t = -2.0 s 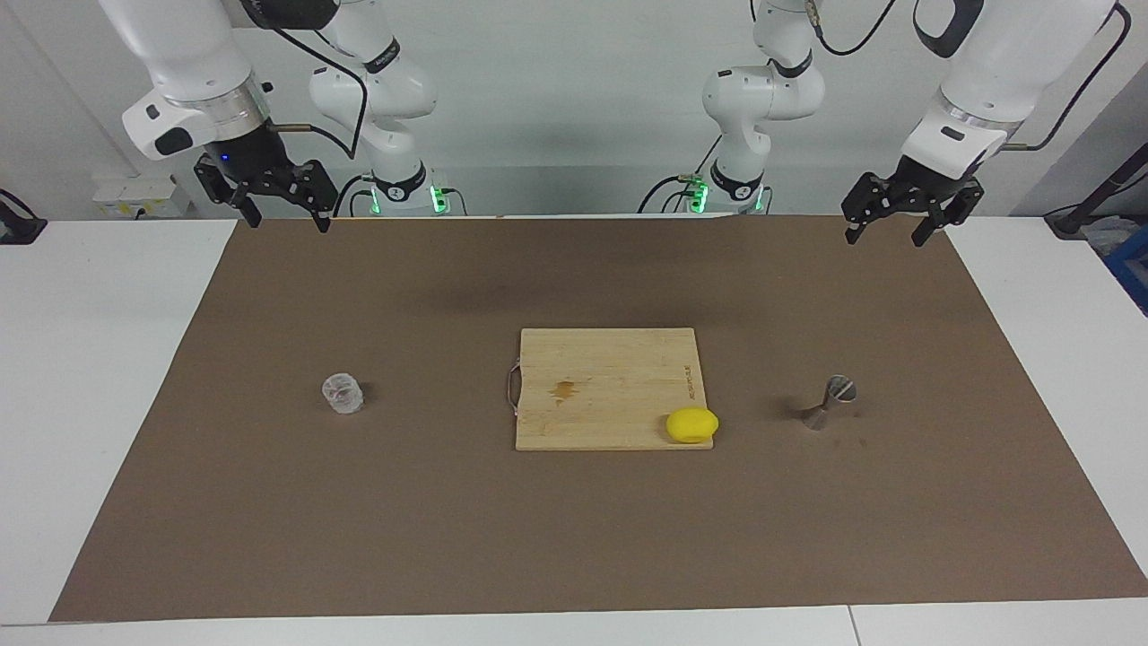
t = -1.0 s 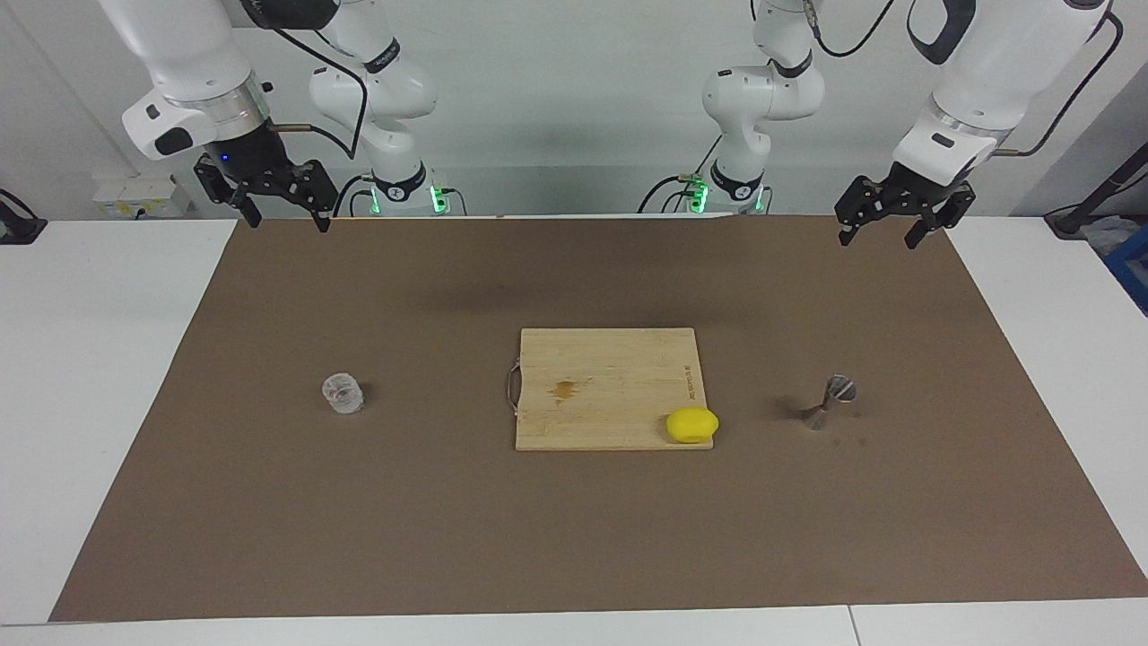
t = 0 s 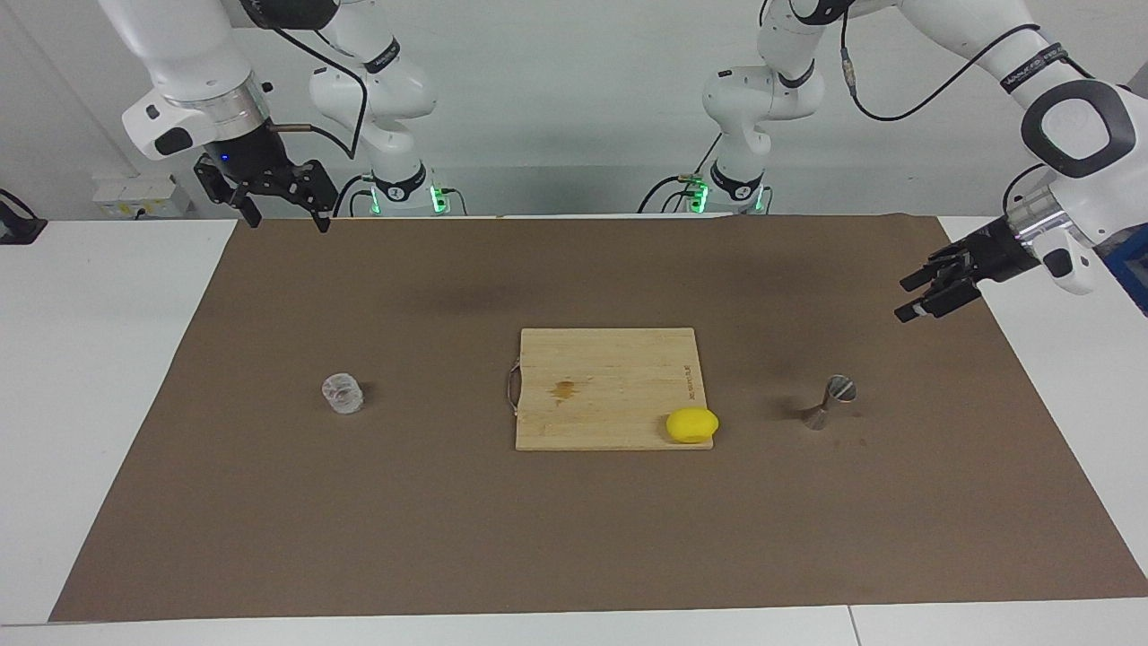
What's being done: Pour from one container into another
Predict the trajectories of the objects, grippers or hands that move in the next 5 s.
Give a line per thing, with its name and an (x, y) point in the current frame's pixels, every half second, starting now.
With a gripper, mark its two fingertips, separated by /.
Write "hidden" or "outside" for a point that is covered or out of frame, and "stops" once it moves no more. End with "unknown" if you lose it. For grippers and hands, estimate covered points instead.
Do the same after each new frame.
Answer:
metal jigger: (830, 402) (830, 402) (830, 402) (830, 402) (830, 402) (830, 402) (830, 402) (830, 402) (830, 403) (770, 391) (679, 389)
robot's left gripper: (903, 315)/(906, 287) (935, 374)/(892, 332) (884, 379)/(848, 336) (878, 396)/(841, 353) (874, 410)/(834, 368) (869, 414)/(829, 373) (863, 415)/(828, 378) (855, 412)/(832, 388) (853, 410)/(831, 387) (798, 391)/(782, 364) (693, 392)/(679, 364)

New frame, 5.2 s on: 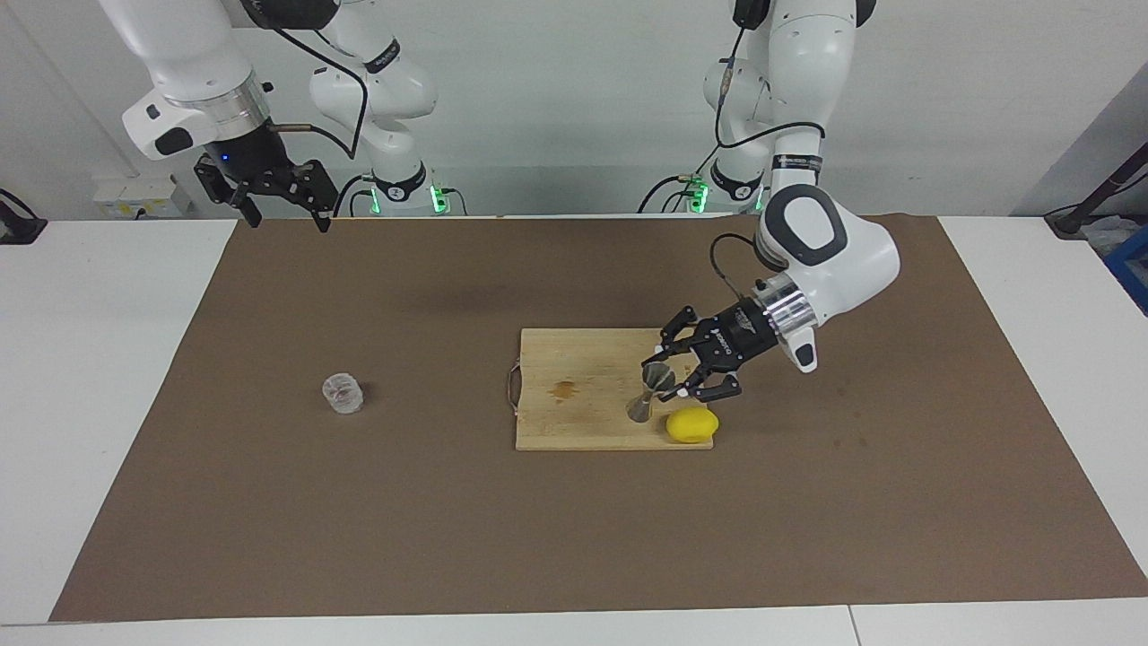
metal jigger: (649, 391) (600, 391) (573, 390) stops
robot's left gripper: (666, 397)/(651, 370) (592, 391)/(576, 366) (581, 398)/(566, 375) (584, 401)/(563, 368) (589, 391)/(560, 345) (655, 377)/(639, 330) (789, 388)/(768, 343) (886, 389)/(860, 347) (933, 377)/(931, 343) (907, 344)/(941, 325) (861, 282)/(915, 278)
robot's right gripper: (258, 222)/(323, 227) (259, 221)/(323, 226) (253, 219)/(316, 225) (249, 226)/(313, 233) (254, 266)/(307, 286) (271, 316)/(298, 351) (285, 364)/(297, 404) (294, 383)/(299, 425) (312, 383)/(317, 424) (329, 380)/(331, 421) (335, 379)/(334, 420)

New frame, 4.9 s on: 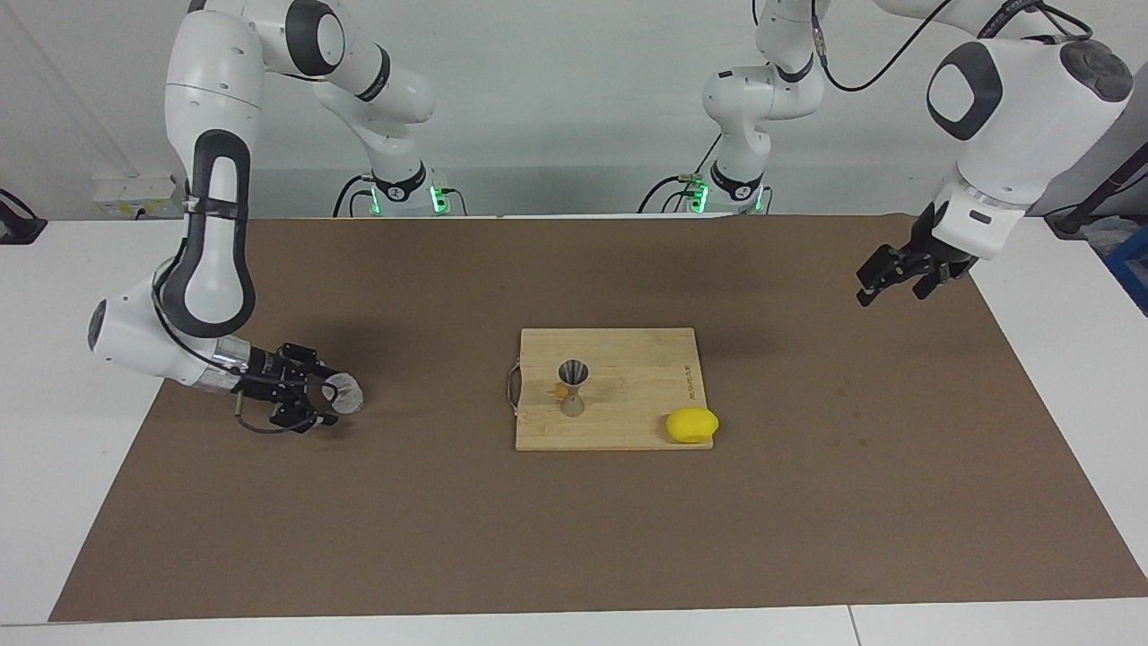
small clear glass: (343, 393) (344, 394) (348, 394) (382, 390) (456, 388) (516, 385) (535, 381) stops
robot's left gripper: (867, 300)/(919, 293) (858, 260)/(914, 257) (860, 228)/(917, 225) (853, 224)/(912, 221) stops
robot's right gripper: (334, 379)/(334, 420) (339, 384)/(338, 416) (344, 388)/(343, 410) (376, 381)/(374, 405) (449, 384)/(445, 410) (519, 376)/(517, 401) (523, 378)/(526, 401) (532, 373)/(541, 394) stops

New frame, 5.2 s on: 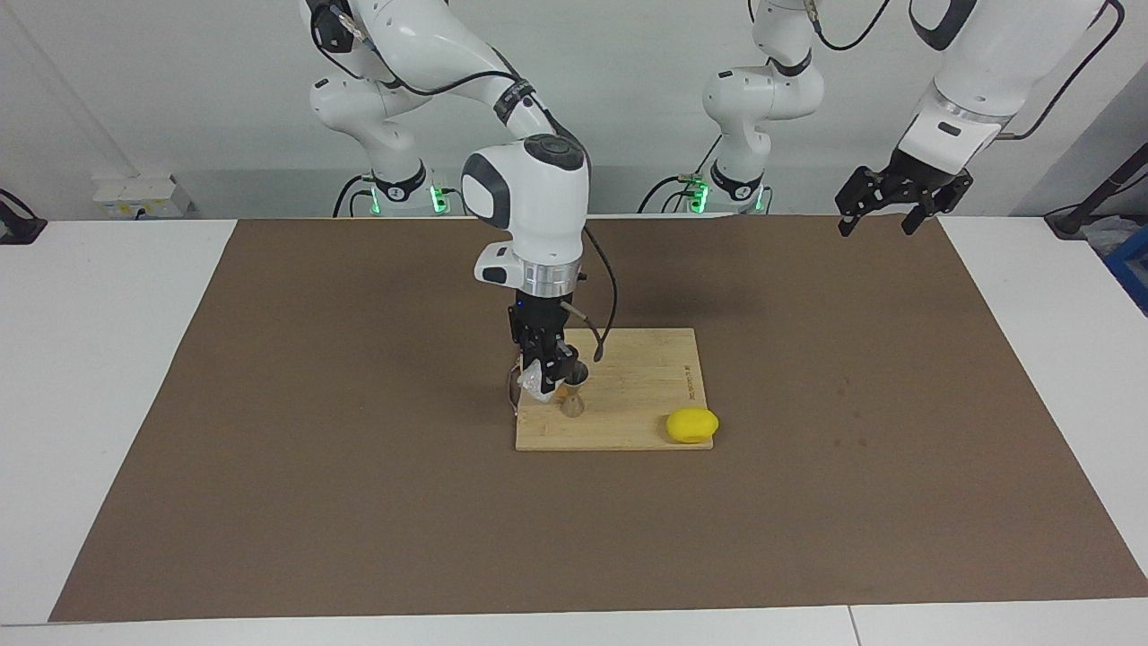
small clear glass: (540, 377) (542, 373) (520, 375) (459, 378) (391, 381) (340, 383) stops
robot's right gripper: (533, 369)/(549, 386) (535, 366)/(548, 386) (504, 371)/(511, 394) (419, 385)/(422, 408) (350, 379)/(353, 401) (337, 378)/(339, 398) (322, 366)/(323, 404) (309, 344)/(324, 379) (318, 330)/(362, 348) (300, 301)/(357, 313) (277, 276)/(340, 284)

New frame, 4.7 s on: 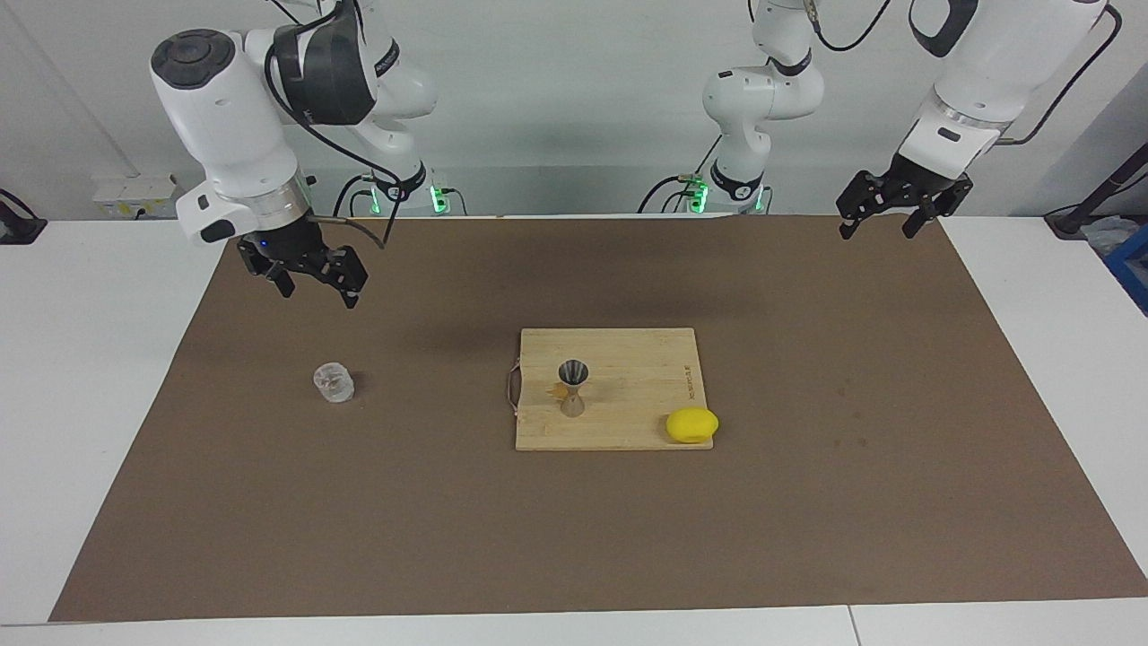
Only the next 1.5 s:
robot's right gripper: (290, 291)/(349, 301) (277, 267)/(340, 273) stops

